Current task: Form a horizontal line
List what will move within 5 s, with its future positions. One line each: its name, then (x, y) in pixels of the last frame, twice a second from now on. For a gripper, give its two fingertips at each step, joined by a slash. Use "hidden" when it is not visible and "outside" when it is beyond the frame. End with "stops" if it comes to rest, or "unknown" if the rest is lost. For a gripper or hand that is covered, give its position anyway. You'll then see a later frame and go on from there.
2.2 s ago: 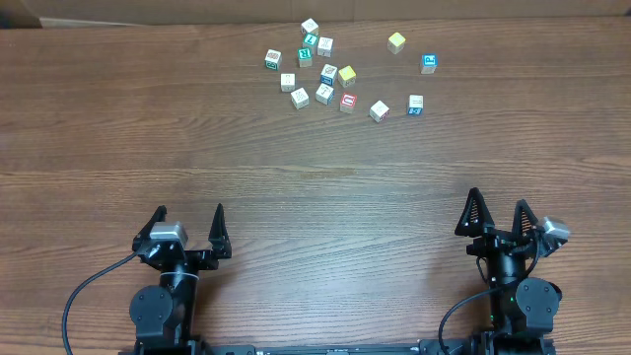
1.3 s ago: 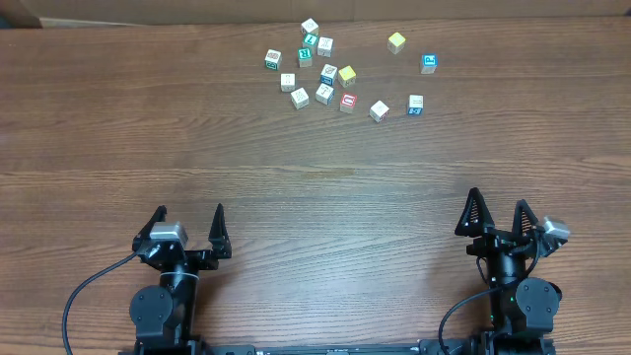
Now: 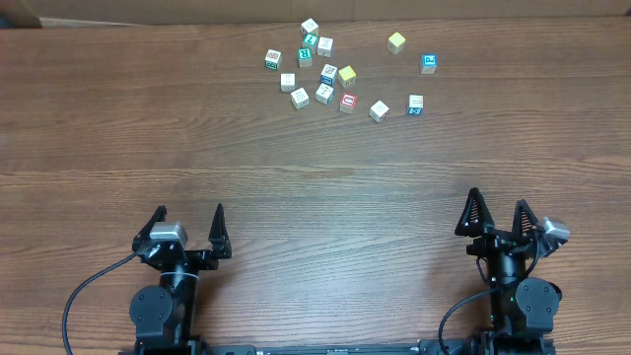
robot's right gripper: (476, 191)/(519, 201) (476, 191)/(519, 201) (485, 185)/(530, 191) (484, 180)/(526, 179) (451, 94)/(493, 100) (430, 95)/(467, 104) (420, 91)/(458, 100) (396, 98)/(434, 104) (402, 99)/(427, 103) (404, 98)/(425, 102) (407, 100)/(419, 102)

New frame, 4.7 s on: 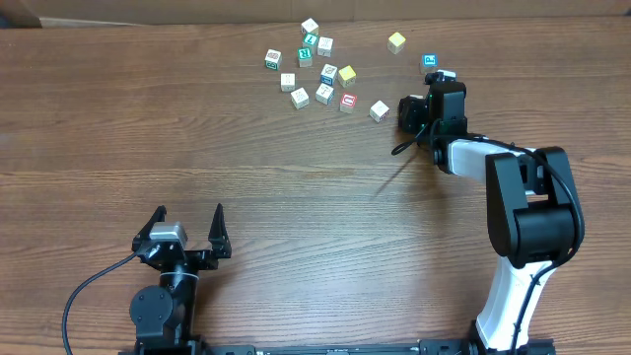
blue number 5 block: (415, 105) (416, 103) (404, 86) (352, 105) (326, 127) (308, 148) (299, 156) (288, 156) (270, 161) (258, 160) (248, 158)
robot's left gripper: (165, 208)/(216, 207) (165, 208)/(216, 207) (165, 208)/(216, 207) (165, 208)/(216, 207) (140, 213)/(195, 204) stops
robot's right gripper: (404, 102)/(423, 105) (408, 99)/(418, 101) (412, 71)/(422, 71) (337, 110)/(345, 107) (321, 129)/(330, 126) (301, 146)/(310, 144) (300, 146)/(308, 145) (288, 153)/(296, 152) (264, 159)/(272, 159) (256, 154)/(263, 155) (251, 152)/(258, 154)

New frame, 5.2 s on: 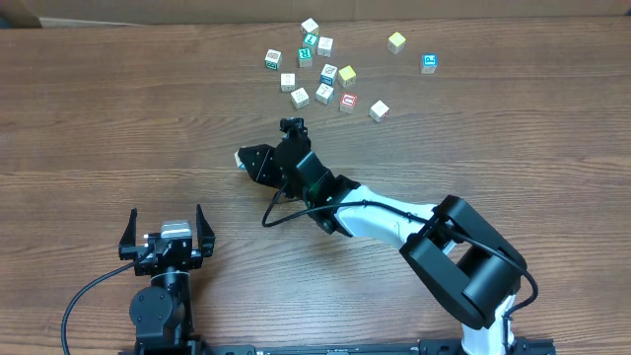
blue number 5 block: (244, 159) (242, 163) (239, 165) (234, 168) stops
robot's right gripper: (244, 154)/(252, 156) (246, 159)/(254, 161) (235, 163)/(244, 166) (236, 162)/(246, 166) (237, 163)/(248, 167) (226, 158)/(253, 166) (234, 153)/(269, 159) (274, 134)/(310, 147) (295, 109)/(334, 117) (314, 100)/(354, 97) (326, 106)/(360, 105)

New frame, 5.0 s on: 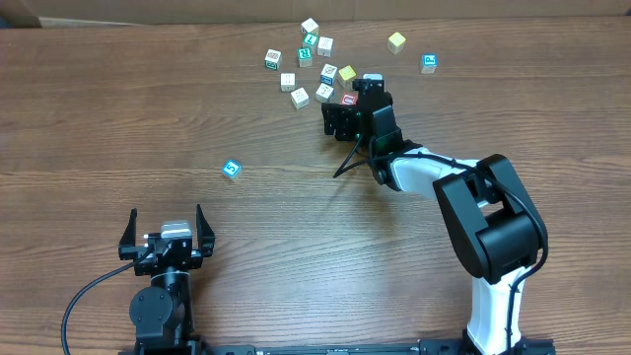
red letter U block: (348, 103) (348, 103) (348, 103) hidden hidden (348, 103) (349, 103) (345, 96) (305, 124) (271, 157) (251, 171)
robot's right gripper: (326, 106)/(360, 105) (334, 110)/(366, 110) (336, 106)/(365, 107) (342, 104)/(358, 104) (339, 90)/(364, 90) (338, 97)/(363, 97) (342, 105)/(357, 104) (345, 100)/(354, 100) (306, 124)/(314, 123) (262, 166)/(270, 166) (245, 179)/(252, 178)

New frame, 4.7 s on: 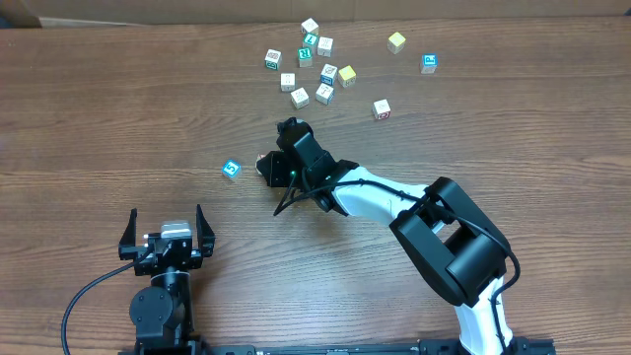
red letter U block: (264, 165) (243, 175) stops
robot's right gripper: (262, 165)/(270, 165) (240, 181)/(247, 180) (245, 176)/(254, 174) (235, 177)/(269, 170) (270, 171)/(278, 170) (264, 179)/(264, 179) (266, 172)/(266, 172) (271, 170)/(271, 170) (270, 171)/(270, 171) (269, 171)/(269, 171) (259, 181)/(259, 181)

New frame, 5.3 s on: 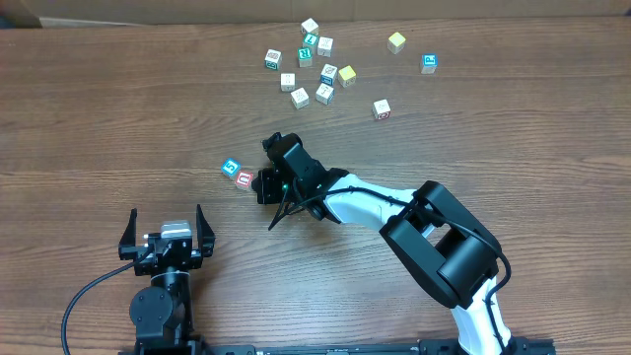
blue number 5 block: (231, 168) (230, 168) (230, 168) (230, 168) (230, 168) (230, 168) (225, 176) stops
robot's right gripper: (255, 185)/(255, 185) (249, 178)/(250, 178) (247, 149)/(247, 149) (232, 152)/(232, 152) (230, 149)/(230, 149) (233, 151)/(233, 151) (228, 162)/(228, 162) (264, 135)/(264, 135) (274, 178)/(274, 178) (259, 190)/(259, 190) (245, 188)/(245, 188)

